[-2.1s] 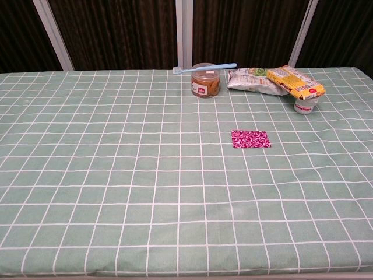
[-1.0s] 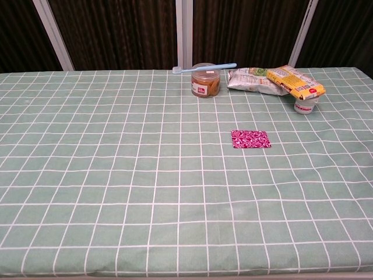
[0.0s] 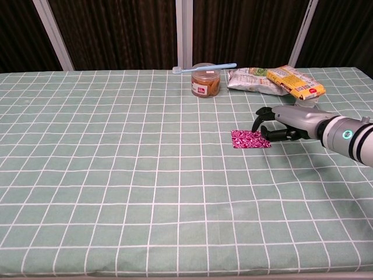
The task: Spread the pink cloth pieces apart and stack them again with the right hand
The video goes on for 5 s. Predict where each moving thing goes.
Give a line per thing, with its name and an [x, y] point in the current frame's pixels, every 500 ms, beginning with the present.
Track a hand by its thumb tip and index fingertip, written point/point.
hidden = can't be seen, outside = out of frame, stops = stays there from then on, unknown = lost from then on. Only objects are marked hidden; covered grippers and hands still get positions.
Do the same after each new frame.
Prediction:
pink patterned cloth piece: [251, 139] [251, 144] [254, 161] [255, 170] [255, 170] [256, 171] stops
pink patterned cloth piece: hidden [250, 145] [252, 151] [253, 154] [253, 154] [264, 154] [291, 156] [305, 157] stops
silver and black robot hand: [263, 127]/[254, 131] [258, 132]/[249, 137] [262, 148]/[251, 151] [258, 147]/[247, 150] [249, 146]/[239, 149] [258, 152]/[248, 154] [286, 150]/[276, 150] [288, 146]/[277, 137] [265, 149]/[252, 125] [257, 149]/[246, 128] [257, 149]/[247, 130]

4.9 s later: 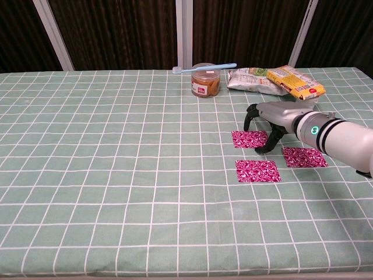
pink patterned cloth piece: [251, 139] [257, 138] [264, 158] [256, 167] [257, 169] [257, 171] stops
silver and black robot hand: [255, 149]/[245, 131] [265, 148]/[254, 129] [272, 168]/[259, 146] [262, 178]/[250, 156] [263, 181]/[251, 158] [264, 182]/[252, 159] [265, 182]/[251, 156] [284, 174]/[270, 144] [307, 171]/[295, 144] [306, 172]/[297, 147] [308, 170]/[301, 147]

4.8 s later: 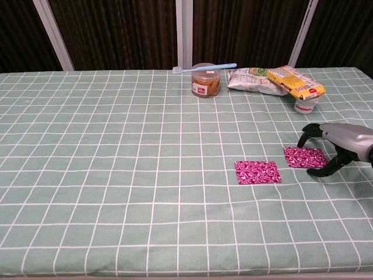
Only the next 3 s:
pink patterned cloth piece: [307, 157] [308, 156] [278, 160] [254, 163] [255, 168] [257, 172] [258, 172]
silver and black robot hand: [307, 171]/[299, 148] [310, 168]/[303, 146] [280, 171]/[272, 149] [257, 174]/[248, 152] [259, 180]/[249, 157] [263, 180]/[254, 156] [274, 164]/[264, 135]

